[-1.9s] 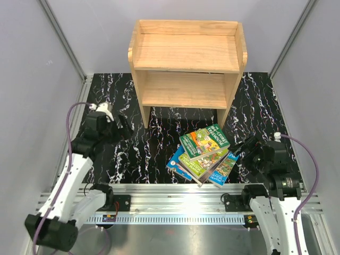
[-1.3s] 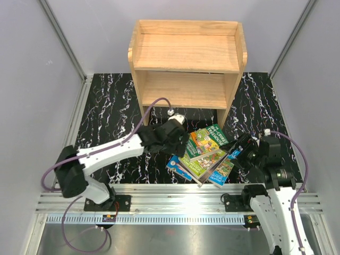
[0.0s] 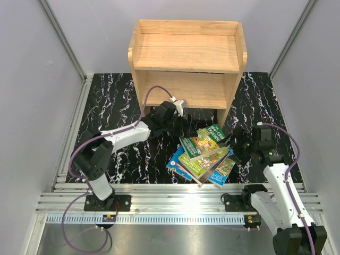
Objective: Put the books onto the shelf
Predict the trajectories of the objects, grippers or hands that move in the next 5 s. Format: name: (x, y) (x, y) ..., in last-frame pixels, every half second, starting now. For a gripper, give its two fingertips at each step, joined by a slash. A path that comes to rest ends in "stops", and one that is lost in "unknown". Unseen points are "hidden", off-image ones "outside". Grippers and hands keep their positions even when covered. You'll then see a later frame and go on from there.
dark green 104-Storey Treehouse book: (205, 142) (205, 142) (206, 140) (206, 139) (207, 139) (192, 145) (189, 125) (207, 62) (212, 48) (216, 49) (219, 51)
lime green 65-Storey Treehouse book: (203, 157) (203, 157) (203, 157) (203, 157) (203, 157) (199, 158) (196, 159) stops
robot's left gripper: (183, 134)/(197, 136) (171, 143)/(187, 145) (175, 144)/(190, 142) (184, 145)/(196, 140) (194, 139)/(195, 139) (184, 148)/(186, 147) (172, 127)/(174, 126) (187, 69)/(189, 68) (201, 52)/(203, 50) (213, 59)/(225, 41) (223, 65)/(233, 48)
robot's right gripper: (218, 143)/(229, 156) (217, 146)/(228, 158) (215, 153)/(228, 165) (214, 156)/(227, 167) (214, 156)/(227, 166) (215, 155)/(228, 165) (217, 154)/(229, 164) stops

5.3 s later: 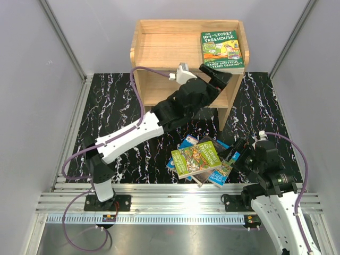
lime green 65-Storey Treehouse book: (196, 159) (196, 159) (196, 159) (196, 158) (196, 156) (197, 156) (199, 143) (213, 112) (223, 57) (225, 38) (222, 43)
robot's left gripper: (217, 90)/(230, 74) (192, 114)/(209, 105) (157, 155)/(173, 153) (168, 155)/(184, 154) (178, 152)/(183, 152) (184, 147)/(187, 147) (189, 135)/(191, 135) (191, 103)/(193, 104) (200, 51)/(203, 51) (198, 43)/(200, 40) (207, 47)/(209, 43)
robot's right gripper: (219, 154)/(231, 163) (219, 154)/(232, 163) (215, 155)/(227, 166) (213, 156)/(222, 164) (214, 160)/(218, 163) (215, 160)/(218, 163) (216, 154)/(227, 164) (232, 147)/(245, 158) (235, 155)/(249, 166) (237, 160)/(251, 171) (238, 162)/(253, 174)

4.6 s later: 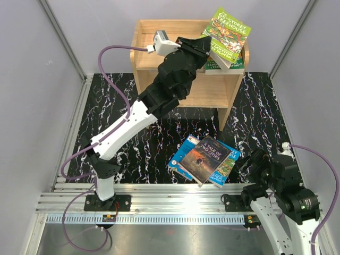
lime green 65-Storey Treehouse book: (225, 37) (221, 46) (220, 48) (222, 48) (223, 48) (224, 50) (224, 51) (224, 51) (224, 52) (224, 50) (224, 44)
robot's left gripper: (204, 40)/(207, 37) (203, 51)/(206, 47) (203, 55)/(205, 51) (214, 63)/(219, 56) (215, 64)/(226, 48) (218, 71)/(231, 54) (213, 86)/(227, 71) (211, 82)/(226, 69) (211, 75)/(215, 73) (223, 77)/(226, 75) (230, 63)/(233, 61)

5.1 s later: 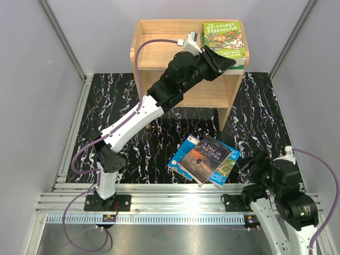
dark A Tale of Two Cities book: (205, 160) (205, 160) (205, 160) (205, 160) (206, 160) (207, 161) (209, 161) (209, 155) stops
robot's left gripper: (230, 62)/(233, 60) (231, 67)/(234, 65) (191, 129)/(204, 129) (180, 146)/(194, 147) (189, 149)/(201, 151) (194, 154)/(205, 156) (197, 160)/(208, 160) (202, 159)/(211, 161) (194, 148)/(205, 152) (191, 151)/(202, 155) (201, 152)/(204, 151)
robot's right gripper: (239, 160)/(252, 171) (239, 161)/(252, 172) (220, 152)/(232, 163) (214, 152)/(225, 165) (212, 158)/(224, 171) (209, 158)/(219, 169) (219, 164)/(221, 166) (216, 151)/(218, 153) (217, 150)/(219, 152) (216, 151)/(217, 153) (216, 154)/(218, 155)

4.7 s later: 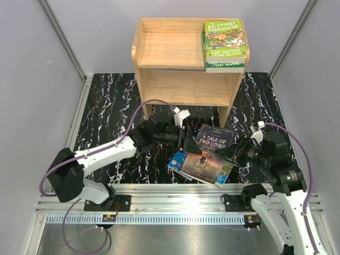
dark A Tale of Two Cities book: (207, 154) (207, 152) (217, 104) (225, 31) (218, 31) (212, 33) (209, 35) (209, 37) (221, 36) (227, 36) (227, 37)
robot's left gripper: (196, 152)/(202, 153) (203, 150)/(204, 150) (210, 104)/(211, 105) (214, 30)/(214, 29) (210, 30)/(210, 28) (201, 35)/(204, 21) (192, 46)/(201, 34) (191, 48)/(194, 44) (204, 42)/(205, 39) (206, 42)/(211, 30) (183, 50)/(192, 40)
robot's right gripper: (216, 152)/(218, 154) (217, 154)/(218, 155) (227, 140)/(235, 145) (227, 148)/(236, 155) (227, 147)/(236, 154) (220, 128)/(229, 136) (218, 127)/(226, 136) (220, 133)/(228, 141) (221, 137)/(229, 146) (221, 138)/(229, 147) (219, 139)/(228, 148)

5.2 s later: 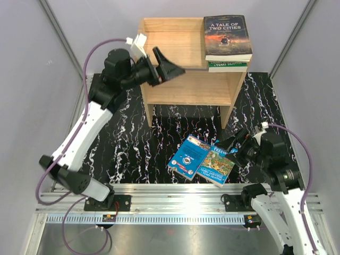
blue book with round emblem: (190, 157) (190, 157) (190, 157) (191, 155) (187, 156) (186, 157) (188, 158) (190, 156) (190, 153) (193, 157) (204, 151)
light blue 26-Storey Treehouse book: (218, 163) (218, 163) (218, 163) (220, 163) (223, 164) (223, 164) (224, 162) (226, 161) stops
robot's left gripper: (173, 76)/(185, 70) (157, 160)/(172, 159) (171, 158)/(183, 158) (177, 158)/(187, 156) (175, 166)/(185, 163) (175, 169)/(184, 165) (178, 171)/(184, 163) (177, 171)/(183, 163) (182, 166)/(186, 157) (186, 163)/(186, 162) (189, 160)/(190, 159)
robot's right gripper: (216, 144)/(226, 155) (208, 154)/(218, 166) (199, 153)/(208, 164) (192, 152)/(201, 162) (193, 157)/(197, 161) (197, 157)/(197, 157) (196, 155)/(196, 155) (193, 145)/(193, 145) (191, 144)/(191, 144) (194, 159)/(194, 159) (198, 152)/(210, 159)

